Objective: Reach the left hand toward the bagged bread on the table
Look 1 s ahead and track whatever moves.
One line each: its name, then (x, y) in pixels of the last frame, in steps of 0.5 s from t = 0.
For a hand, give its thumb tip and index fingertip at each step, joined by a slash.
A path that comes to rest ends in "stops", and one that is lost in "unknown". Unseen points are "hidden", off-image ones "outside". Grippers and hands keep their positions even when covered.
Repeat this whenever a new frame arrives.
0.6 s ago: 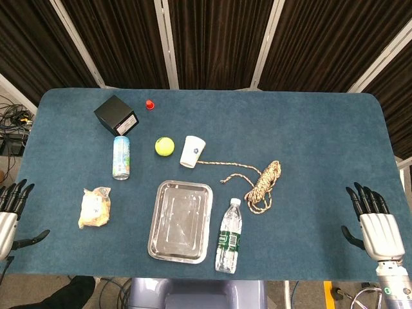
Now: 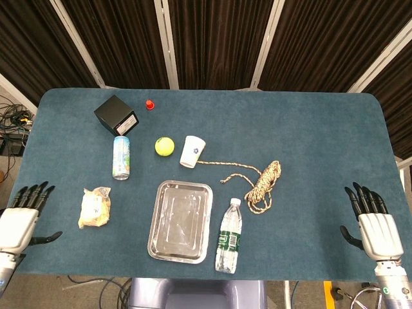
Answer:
bagged bread: (95, 207) (95, 207) (96, 221)
left robot hand: (62, 232)/(55, 186) (94, 230)/(96, 187) (104, 217)/(96, 202)

